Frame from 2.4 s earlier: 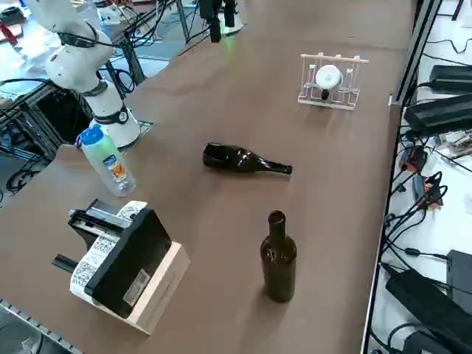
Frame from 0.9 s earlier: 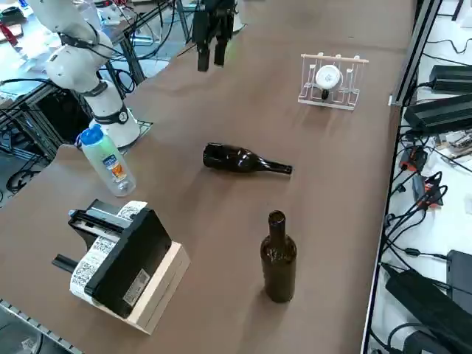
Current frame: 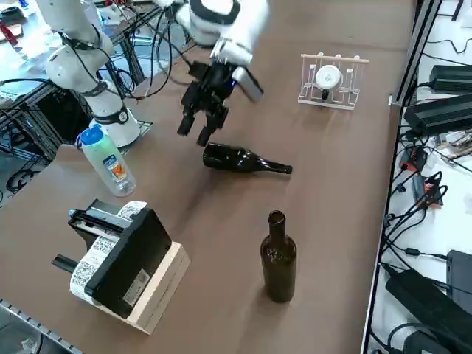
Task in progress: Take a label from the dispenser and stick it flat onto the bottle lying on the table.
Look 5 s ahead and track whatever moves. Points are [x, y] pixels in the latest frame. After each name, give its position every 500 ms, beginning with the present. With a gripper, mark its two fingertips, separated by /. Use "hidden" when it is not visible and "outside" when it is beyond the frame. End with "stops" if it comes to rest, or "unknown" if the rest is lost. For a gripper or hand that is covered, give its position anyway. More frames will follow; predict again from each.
gripper: [183, 131]/[203, 142] [160, 161]/[177, 178] [155, 182]/[168, 197] [143, 190]/[154, 202] [139, 193]/[149, 204] [138, 195]/[146, 205] [134, 196]/[141, 204] [133, 197]/[139, 204] [135, 200]/[138, 204] stops

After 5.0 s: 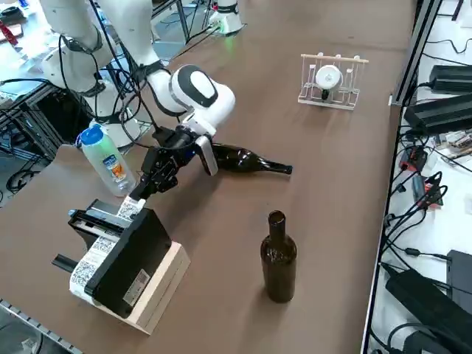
white QR code label: [131, 209] [133, 202] [136, 196] [131, 186] [123, 173] [147, 159] [182, 144] [210, 134] [220, 140] [223, 145] [223, 147]
gripper: [136, 200]/[136, 200] [133, 193]/[133, 193] [139, 186]/[139, 186] [139, 175]/[139, 175] [128, 160]/[129, 161] [145, 147]/[145, 147] [187, 127]/[187, 127] [213, 125]/[213, 125] [223, 131]/[224, 131] [223, 139]/[223, 139] [224, 140]/[224, 140]

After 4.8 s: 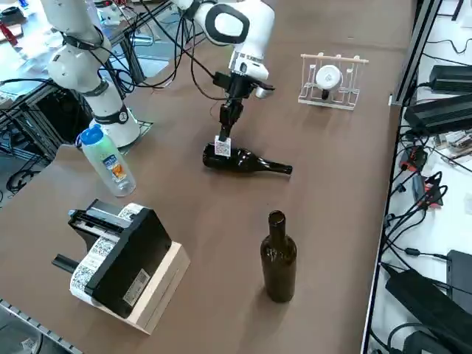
gripper: [223, 140]/[223, 140] [224, 140]/[224, 140] [225, 139]/[225, 139] [225, 139]/[225, 139] [225, 138]/[225, 138] [226, 138]/[226, 138] [226, 138]/[226, 138] [228, 138]/[228, 137] [229, 136]/[229, 136] [232, 137]/[232, 137] [236, 135]/[236, 135]

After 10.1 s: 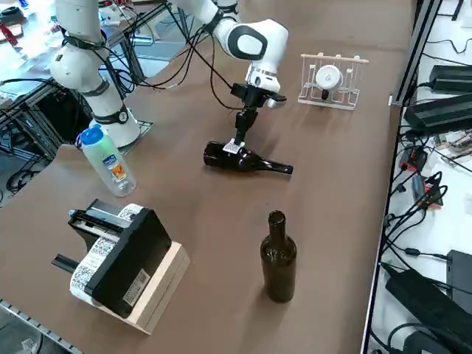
gripper: [238, 143]/[238, 143] [238, 145]/[240, 144] [237, 146]/[241, 144] [237, 146]/[241, 145] [238, 147]/[242, 146] [240, 148]/[244, 146] [248, 141]/[252, 140] [253, 135]/[257, 133] [244, 135]/[248, 134] [240, 141]/[244, 140] [238, 146]/[242, 145]

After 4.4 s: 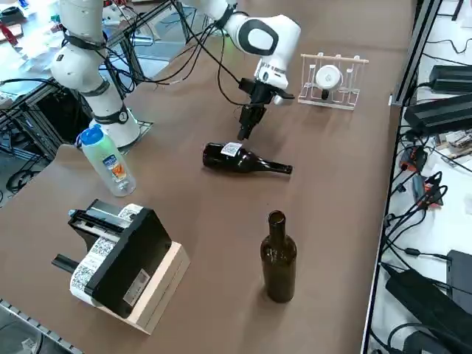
gripper: [241, 139]/[245, 138] [238, 145]/[242, 144] [239, 146]/[243, 146] [240, 148]/[244, 147] [242, 148]/[246, 147] [246, 135]/[250, 135] [242, 132]/[246, 132] [233, 134]/[237, 135] [228, 142]/[232, 143] [230, 144]/[234, 144] [230, 146]/[234, 146]

